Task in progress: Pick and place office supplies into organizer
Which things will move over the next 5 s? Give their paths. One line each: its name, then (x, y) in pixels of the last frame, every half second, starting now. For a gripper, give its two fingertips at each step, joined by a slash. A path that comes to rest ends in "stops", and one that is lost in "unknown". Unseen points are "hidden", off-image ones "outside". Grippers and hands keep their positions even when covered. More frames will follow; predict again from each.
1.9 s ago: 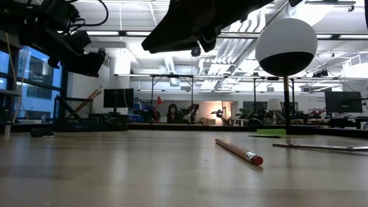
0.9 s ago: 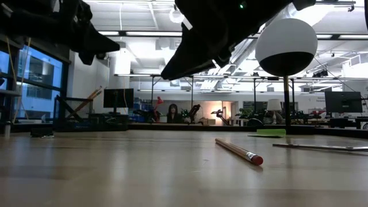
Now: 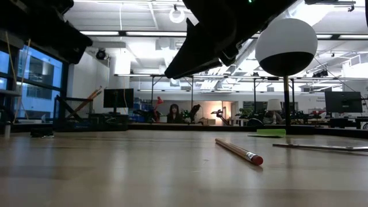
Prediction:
black binder clip: (42, 133) (42, 133) (42, 133) (42, 133) (42, 133) (42, 133) (42, 133) (42, 133) (42, 133) (43, 133) (54, 118)
robot's left gripper: (92, 43)/(91, 43) (89, 62)/(88, 62) (80, 93)/(61, 99) (62, 105)/(39, 107) (60, 116)/(28, 117) (56, 127)/(25, 129) (55, 131)/(29, 132) (47, 134)/(20, 135) (54, 133)/(28, 136) (50, 135)/(27, 136) (51, 117)/(39, 118)
robot's right gripper: (167, 75)/(172, 76) (171, 79)/(175, 80) (178, 88)/(181, 88) (184, 93)/(186, 92) (189, 95)/(189, 93) (190, 96)/(191, 94) (193, 97)/(193, 95) (194, 98)/(194, 96) stops

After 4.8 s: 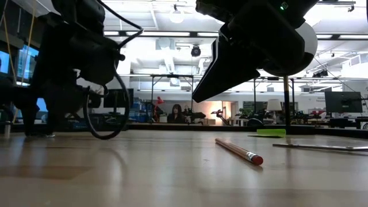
black binder clip: (43, 132) (71, 97) (73, 98) (75, 99) (70, 100) (63, 99) hidden hidden hidden hidden hidden
robot's left gripper: (43, 132)/(31, 133) (73, 98)/(65, 99) (79, 99)/(77, 100) (75, 98)/(75, 101) (75, 96)/(75, 100) (63, 92)/(61, 95) (72, 93)/(69, 94) (57, 76)/(49, 74) outside outside outside
robot's right gripper: (195, 99)/(195, 97) (196, 100)/(195, 97) (196, 100)/(196, 98) (196, 100)/(196, 98) (196, 100)/(196, 98) (184, 90)/(185, 89) (163, 67)/(165, 69) (174, 78)/(174, 81) stops

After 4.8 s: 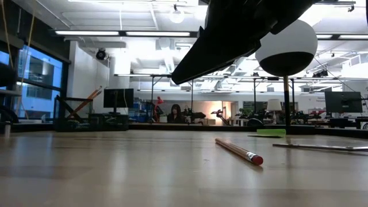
black pen: hidden hidden hidden hidden hidden (77, 72) (123, 47) (121, 57) (108, 68) (105, 71) (107, 66)
robot's left gripper: outside outside outside outside outside (74, 71)/(74, 71) (126, 55)/(126, 55) (118, 62)/(118, 62) (106, 71)/(106, 71) (103, 74)/(103, 74) (105, 69)/(105, 69)
robot's right gripper: (175, 77)/(174, 80) (175, 77)/(174, 80) (176, 79)/(175, 81) (176, 79)/(175, 81) (189, 94)/(187, 94) (195, 55)/(196, 57) (201, 39)/(201, 41) (210, 55)/(210, 56) (224, 80)/(224, 79) (234, 76)/(233, 75) (233, 76)/(232, 75)

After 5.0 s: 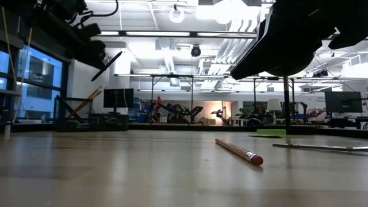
black pen: (107, 66) (110, 63) (104, 78) (102, 82) (102, 83) (102, 79) (104, 57) (105, 48) (104, 50) (103, 52) (102, 55)
robot's left gripper: (105, 69)/(105, 69) (109, 67)/(109, 67) (100, 82)/(100, 82) (100, 84)/(100, 85) (99, 84)/(100, 85) (99, 84)/(99, 85) (100, 57)/(100, 57) (104, 52)/(104, 52) stops
robot's right gripper: (233, 76)/(232, 75) (233, 76)/(232, 74) (237, 78)/(235, 76) (241, 82)/(238, 79) (243, 82)/(241, 79) (220, 59)/(222, 59) outside (123, 6)/(125, 11) (114, 29)/(119, 34) (112, 29)/(115, 32) (110, 31)/(110, 31)

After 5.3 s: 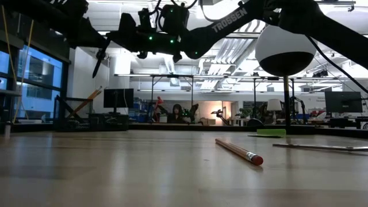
black pen: (102, 57) (92, 64) (82, 71) (77, 88) (74, 105) (74, 108) stops
robot's left gripper: (107, 47)/(108, 45) (109, 56)/(110, 56) (91, 71)/(92, 72) (85, 82)/(87, 82) (84, 83)/(88, 84) (99, 78)/(101, 77) (109, 54)/(110, 54) (107, 47)/(107, 47) (116, 47)/(116, 47) (119, 41)/(119, 41) (123, 15)/(122, 14)
robot's right gripper: (109, 33)/(109, 34) (108, 33)/(109, 33) (109, 43)/(113, 50) (103, 49)/(104, 55) (103, 50)/(104, 56) (110, 60)/(113, 63) (141, 65)/(145, 65) (174, 65)/(179, 65) (191, 81)/(196, 84) (224, 103)/(228, 107) (250, 104)/(252, 108)

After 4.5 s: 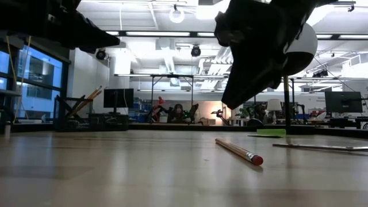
black-handled scissors: (347, 148) (347, 148) (347, 148) (347, 148) (344, 147) (333, 145) (301, 141) (261, 132) (221, 123) (188, 117) (186, 121)
robot's left gripper: (119, 41)/(119, 41) (123, 15)/(122, 14) (122, 6)/(121, 6) (122, 7)/(121, 7) (122, 11)/(121, 11) (122, 11)/(121, 10) (122, 12)/(121, 11) (122, 12)/(121, 11) (122, 14)/(121, 14) stops
robot's right gripper: (224, 103)/(228, 107) (250, 104)/(252, 108) outside outside outside outside (354, 142)/(354, 141) (284, 110)/(284, 110) (231, 105)/(231, 105) (211, 120)/(211, 120) (209, 124)/(209, 124)

